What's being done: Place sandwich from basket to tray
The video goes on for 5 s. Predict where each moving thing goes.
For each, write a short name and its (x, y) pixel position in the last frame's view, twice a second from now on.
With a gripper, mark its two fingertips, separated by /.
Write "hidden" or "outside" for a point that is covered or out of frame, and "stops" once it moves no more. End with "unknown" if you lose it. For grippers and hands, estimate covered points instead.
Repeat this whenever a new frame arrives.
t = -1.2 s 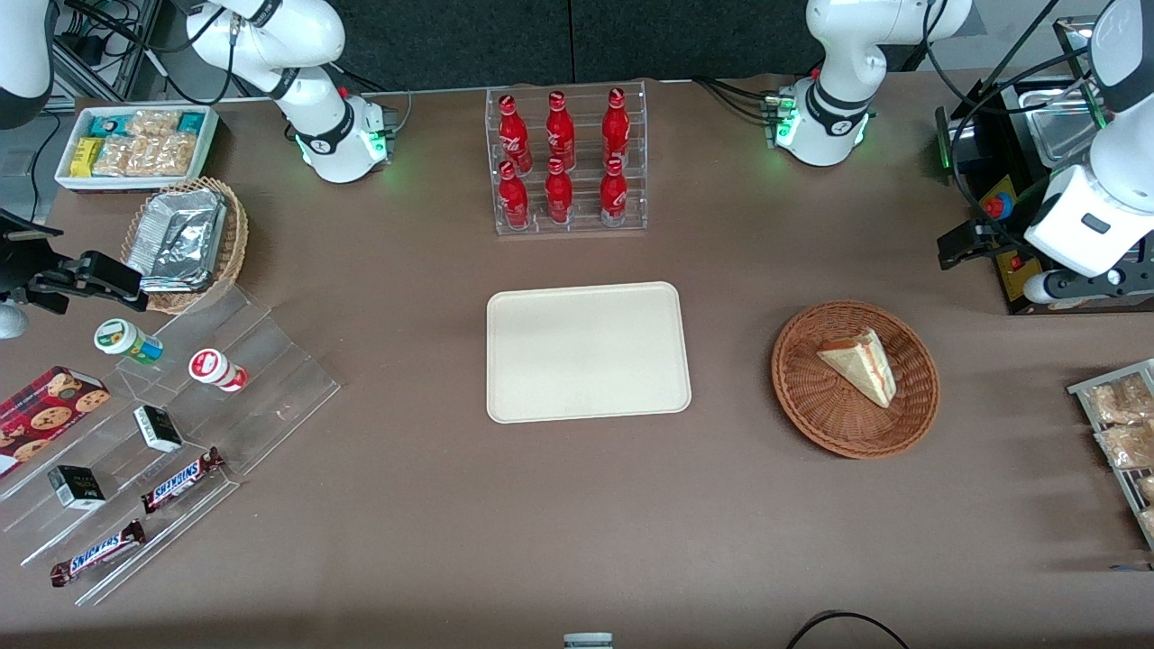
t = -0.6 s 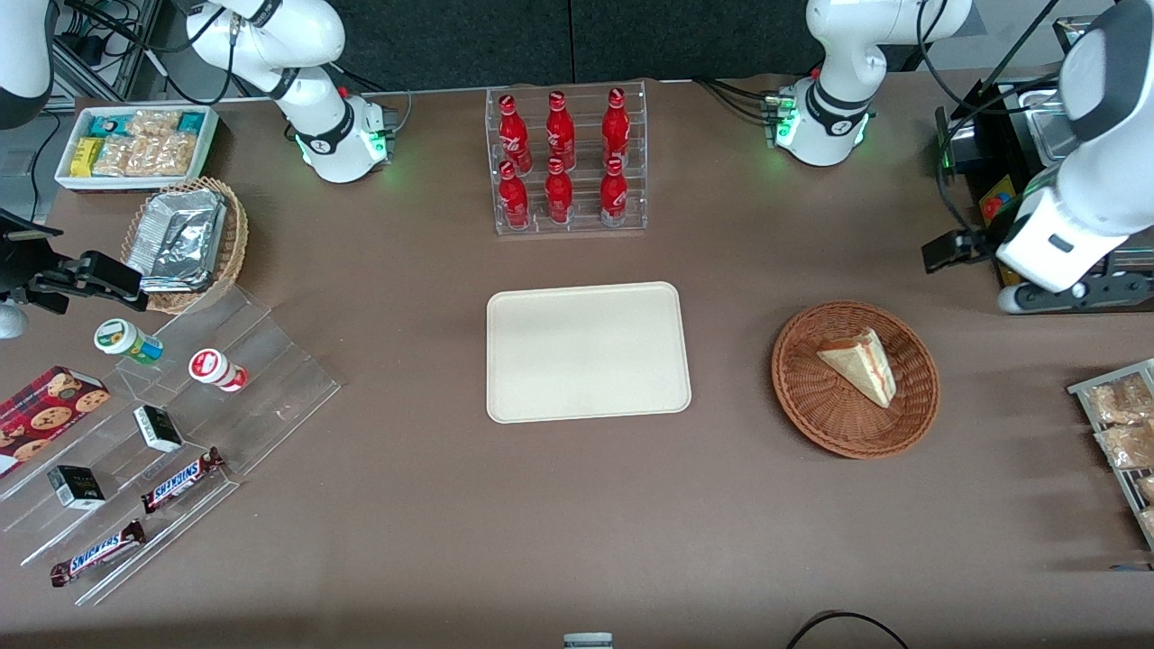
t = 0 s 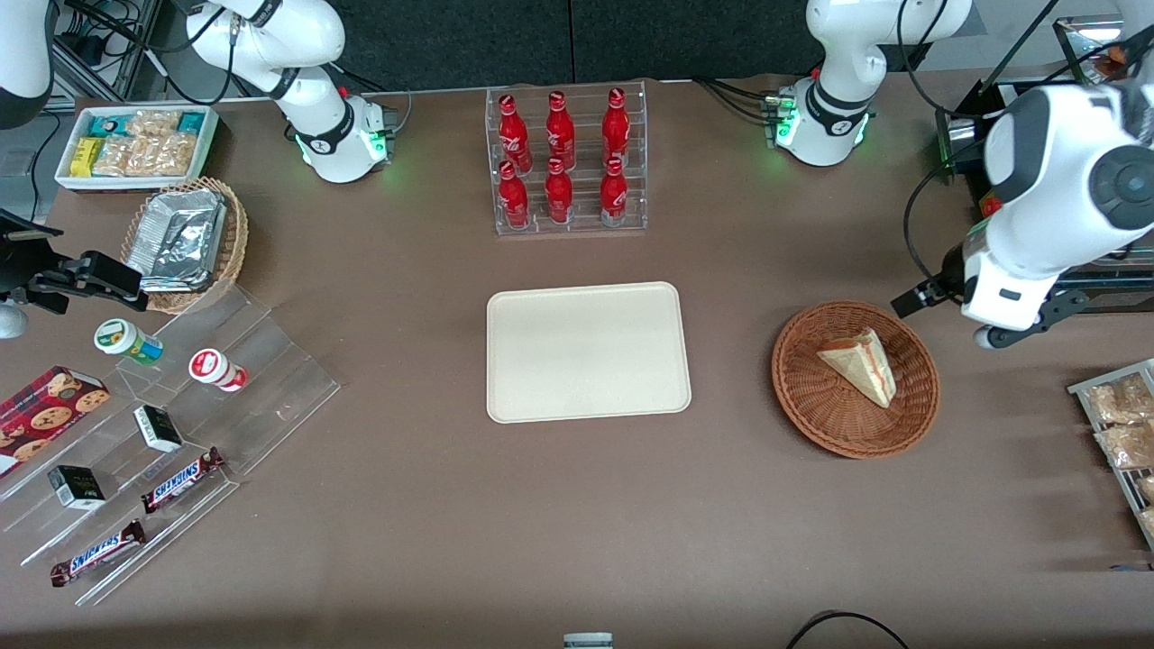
triangular sandwich: (862, 366) (862, 366) (862, 366) (862, 366) (861, 366) (847, 363) (774, 352) (693, 345) (628, 342) (622, 347) (622, 349)
gripper: (900, 310)/(952, 284) (876, 346)/(920, 318) (855, 363)/(893, 336) (850, 370)/(882, 340) (854, 365)/(866, 351) (843, 354)/(850, 348) (774, 336)/(783, 332) (676, 316)/(686, 315) (623, 323)/(632, 322) (620, 332)/(629, 332) (620, 335)/(630, 334)

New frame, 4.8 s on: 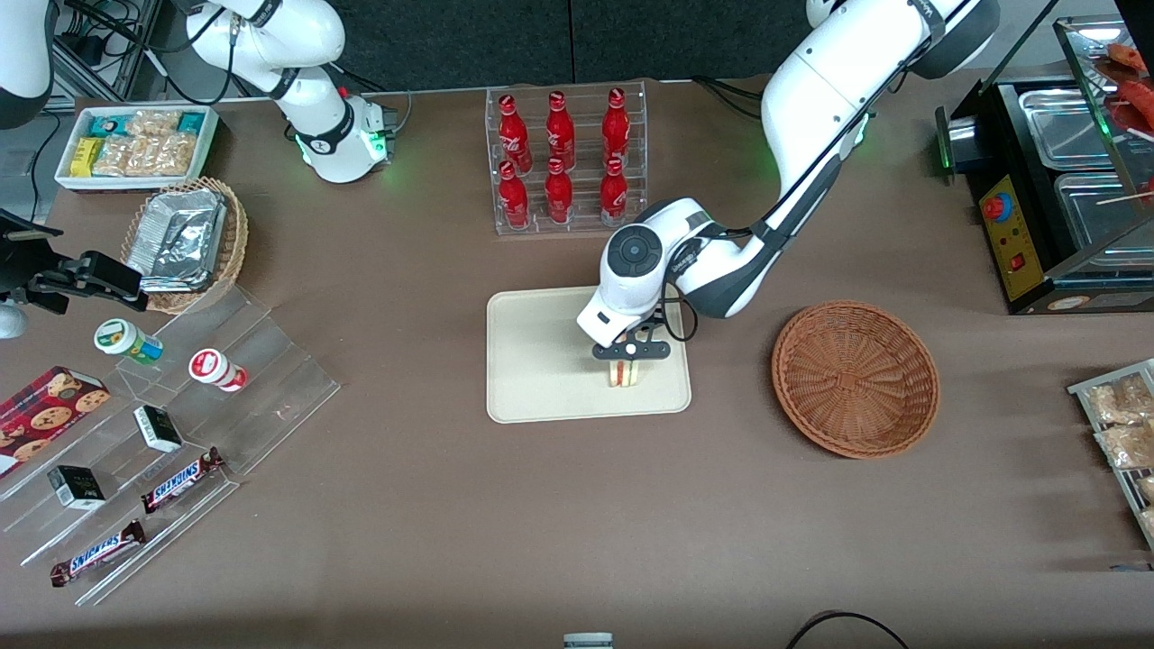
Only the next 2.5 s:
gripper: (621, 334)/(629, 334) (609, 338)/(637, 337) (607, 344)/(656, 339) (622, 336)/(676, 329) (715, 344)/(775, 328) (818, 334)/(883, 323)

